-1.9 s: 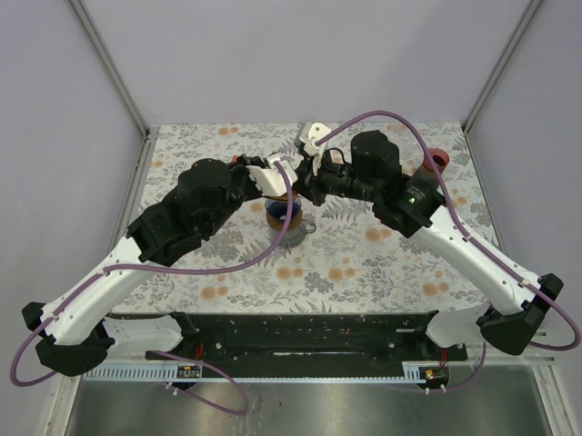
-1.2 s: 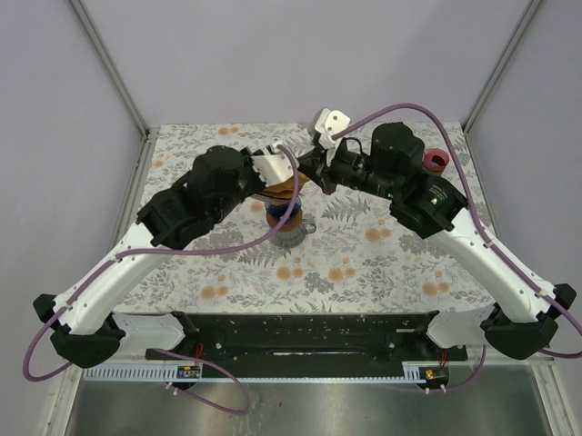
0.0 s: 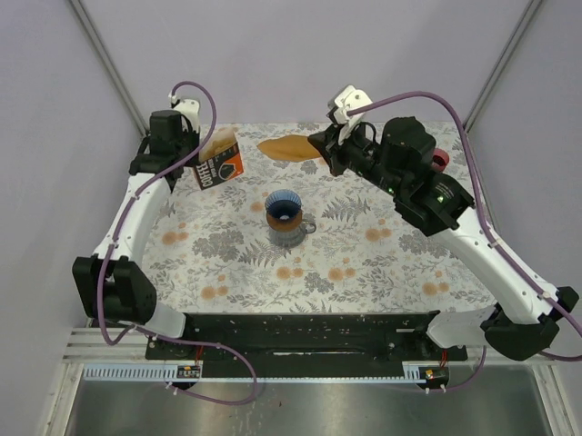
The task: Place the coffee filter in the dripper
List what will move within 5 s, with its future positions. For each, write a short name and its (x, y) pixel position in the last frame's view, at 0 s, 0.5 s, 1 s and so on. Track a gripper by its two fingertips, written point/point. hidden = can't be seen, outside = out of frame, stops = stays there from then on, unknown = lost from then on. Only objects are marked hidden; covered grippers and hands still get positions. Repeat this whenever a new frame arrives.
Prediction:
orange and black coffee filter box: (218, 159) (227, 167) stops
brown paper coffee filter: (288, 148) (282, 169) (281, 178) (279, 181) (278, 183) (281, 186) (278, 185) (278, 183) (280, 191) (281, 198) (280, 201)
robot's left gripper: (193, 151)/(193, 151) (205, 165)/(205, 165) (199, 168)/(214, 168) (189, 136)/(217, 138) (241, 154)/(262, 174) (264, 170)/(272, 179) (267, 180)/(267, 180) (269, 192)/(269, 192) (271, 197)/(271, 197) (271, 196)/(271, 196) (253, 188)/(268, 192)
robot's right gripper: (310, 136)/(310, 136) (300, 159)/(300, 159) (297, 167)/(297, 167) (298, 169)/(298, 169) (292, 174)/(292, 174) (294, 177)/(294, 177) (293, 179)/(299, 172) (300, 165)/(304, 160) (287, 189)/(287, 189) (286, 202)/(286, 202) (287, 208)/(287, 208)

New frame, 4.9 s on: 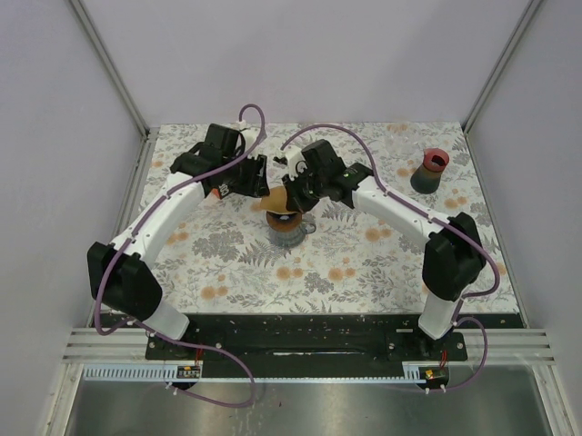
robot's left gripper: (258, 190)/(269, 193) (222, 173)/(243, 174) (223, 183)/(243, 182) (239, 204)/(254, 201) (251, 208)/(262, 205) (256, 207)/(263, 206) (256, 208)/(263, 206) (251, 206)/(263, 205) (240, 191)/(256, 190) (225, 187)/(242, 186) (224, 187)/(241, 186)
robot's right gripper: (288, 208)/(288, 208) (280, 208)/(280, 208) (283, 220)/(283, 220) (283, 221)/(283, 221) (283, 220)/(283, 220) (278, 212)/(280, 210) (280, 201)/(283, 199) (301, 182)/(308, 176) (318, 215)/(326, 206) (309, 223)/(315, 215) (306, 224)/(308, 221)

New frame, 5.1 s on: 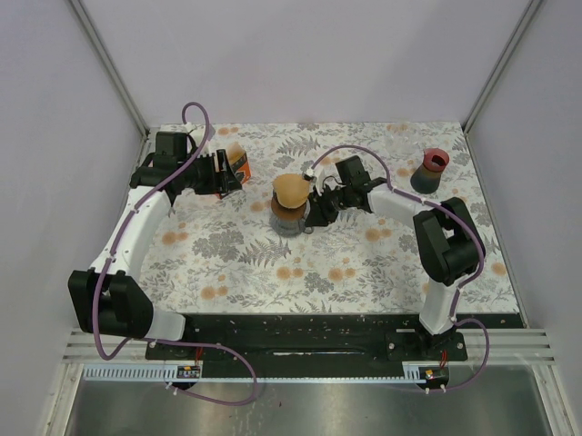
brown paper coffee filter: (291, 190) (287, 195) (289, 185) (295, 169) (301, 155) stops
blue dripper on glass server: (289, 208) (288, 208) (291, 198) (298, 186) (301, 175) stops
dark carafe with red rim: (429, 172) (429, 172) (429, 172) (429, 172) (429, 172) (429, 172) (429, 172) (429, 172) (428, 172) (382, 183) (309, 215)
robot's left gripper: (224, 187)/(240, 186) (221, 187)/(238, 185) (220, 186)/(237, 185) (219, 186)/(236, 185) (219, 186)/(236, 184) (219, 186)/(236, 184) (216, 185)/(234, 184) (211, 177)/(234, 177) (211, 175)/(233, 175) (208, 173)/(231, 174) (190, 173)/(216, 176)
robot's right gripper: (306, 225)/(307, 222) (303, 224)/(304, 221) (307, 214)/(309, 211) (313, 200)/(316, 198) (315, 198)/(321, 193) (321, 198)/(331, 189) (377, 162)/(397, 160) (443, 145)/(460, 152) (446, 161)/(446, 162) (428, 164)/(428, 164) (317, 205)/(317, 205)

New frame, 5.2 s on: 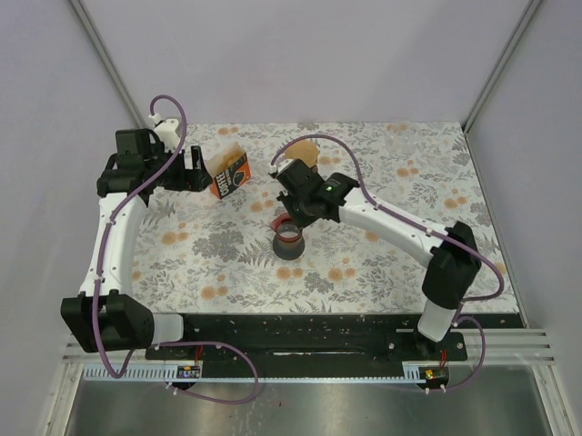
clear cone dripper: (401, 142) (401, 142) (401, 142) (401, 142) (401, 142) (399, 143) (384, 139) (335, 161) (290, 207) (281, 215) (280, 215)
robot's right gripper: (299, 220)/(299, 220) (291, 224)/(293, 222) (306, 172)/(324, 165) (419, 113)/(439, 122) (417, 129)/(430, 136) (413, 142)/(414, 142) (409, 141)/(409, 141) (322, 162)/(322, 162) (288, 203)/(288, 203) (282, 210)/(283, 210) (278, 214)/(285, 205)

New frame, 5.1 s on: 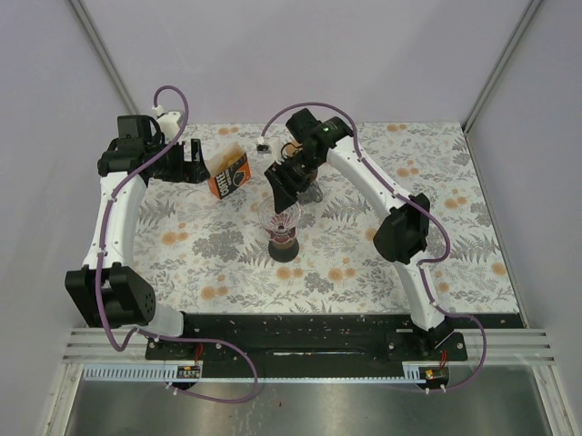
orange and black coffee filter box: (228, 171) (228, 171) (228, 171) (224, 169) (224, 171) (240, 185) (237, 192) (231, 193) stops
brown paper coffee filter: hidden hidden hidden hidden (225, 165) (243, 185) (241, 194) (236, 195) (233, 196) stops
robot's left gripper: (183, 173)/(209, 175) (184, 166)/(209, 171) (197, 154)/(216, 161) (210, 164)/(210, 164) (202, 155)/(202, 155) (226, 184)/(226, 184) (226, 197)/(226, 197) (215, 192)/(215, 192) (216, 193)/(216, 193) (216, 196)/(216, 196) (212, 200)/(212, 200)
robot's right gripper: (277, 213)/(284, 202) (279, 189)/(292, 170) (304, 195)/(321, 175) (307, 185)/(326, 166) (292, 148)/(305, 139) (255, 172)/(258, 162) (265, 193)/(266, 184) (254, 191)/(254, 183) (242, 186)/(243, 178) stops

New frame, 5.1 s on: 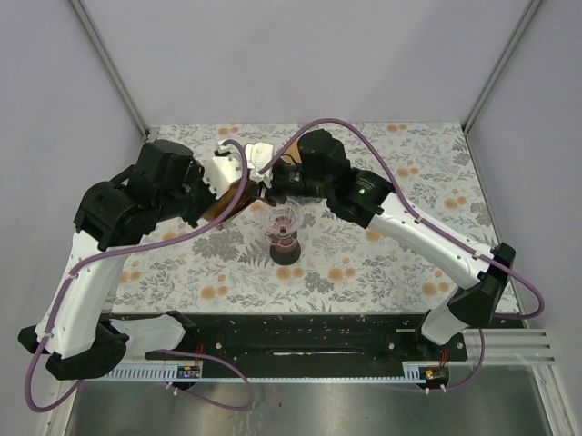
orange and black coffee filter box: (227, 195) (225, 189) (224, 186) (224, 184) (225, 184) (229, 184) (234, 181) (230, 178) (217, 169) (208, 168) (220, 193)
brown paper coffee filter: (231, 199) (230, 195) (228, 193) (229, 193) (232, 195) (236, 197) (243, 192) (249, 186) (258, 172) (269, 164) (282, 164)
robot's left gripper: (211, 200)/(211, 200) (211, 193)/(211, 193) (208, 194)/(208, 194) (212, 188)/(212, 188) (217, 190)/(217, 190) (221, 189)/(221, 189) (224, 182)/(224, 182) (219, 181)/(219, 181) (194, 163)/(194, 163) (196, 169)/(196, 169) (207, 188)/(207, 188)
robot's right gripper: (242, 192)/(245, 176) (241, 190)/(243, 176) (239, 187)/(241, 172) (247, 198)/(249, 183) (244, 193)/(245, 186) (246, 191)/(246, 191) (255, 189)/(255, 189) (262, 177)/(262, 177) (279, 158)/(279, 158) (289, 159)/(289, 159) (302, 162)/(302, 162)

